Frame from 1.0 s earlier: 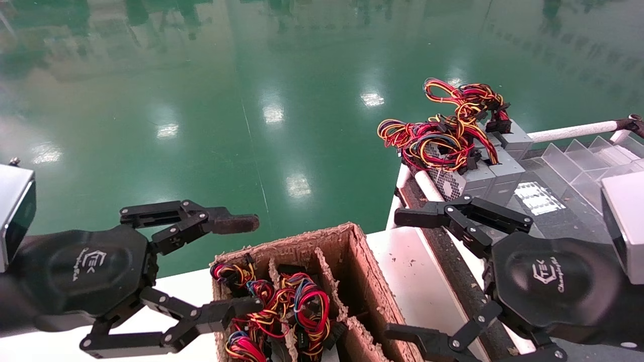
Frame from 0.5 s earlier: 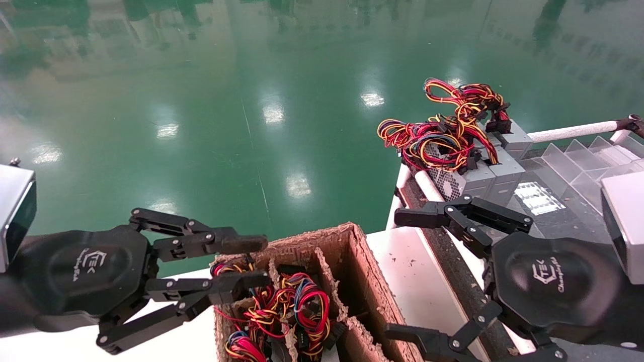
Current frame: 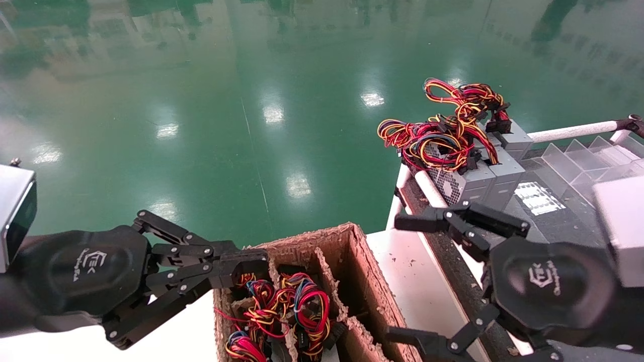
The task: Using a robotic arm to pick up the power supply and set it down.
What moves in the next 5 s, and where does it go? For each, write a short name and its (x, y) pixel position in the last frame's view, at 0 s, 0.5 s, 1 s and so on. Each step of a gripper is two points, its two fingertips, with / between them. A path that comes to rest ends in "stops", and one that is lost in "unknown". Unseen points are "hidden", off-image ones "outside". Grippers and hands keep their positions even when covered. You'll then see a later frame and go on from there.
gray power supply with colored cables: (314, 341) (314, 341) (314, 341) (314, 341) (314, 341) (316, 338) (333, 313) (388, 252) (443, 191) (475, 186) (506, 181)
robot's left gripper: (268, 267)/(267, 255) (268, 265)/(268, 257) (267, 276)/(266, 248) (258, 302)/(259, 227) (247, 321)/(250, 215) (244, 326)/(248, 213) stops
robot's right gripper: (387, 334)/(393, 247) (355, 357)/(365, 290) (324, 353)/(337, 297) (303, 346)/(317, 300) (303, 335)/(311, 312) (307, 311)/(309, 305) (323, 264)/(324, 260) (369, 183)/(370, 179) (475, 115)/(477, 112) (574, 113)/(577, 111) (592, 116)/(594, 114)

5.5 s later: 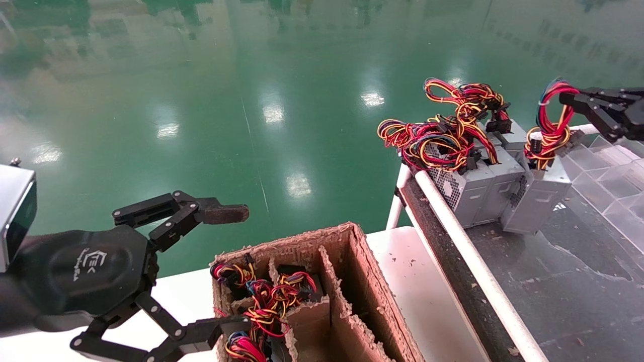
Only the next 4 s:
gray power supply with colored cables: (538, 176) (533, 169) (528, 169) stops
robot's right gripper: (560, 100)/(563, 98) (536, 96)/(539, 94) (531, 102)/(536, 99) (535, 111)/(551, 101) (544, 98)/(575, 80) (537, 87)/(572, 61) (499, 114)/(529, 79) (452, 169)/(473, 122) (414, 243)/(427, 179)

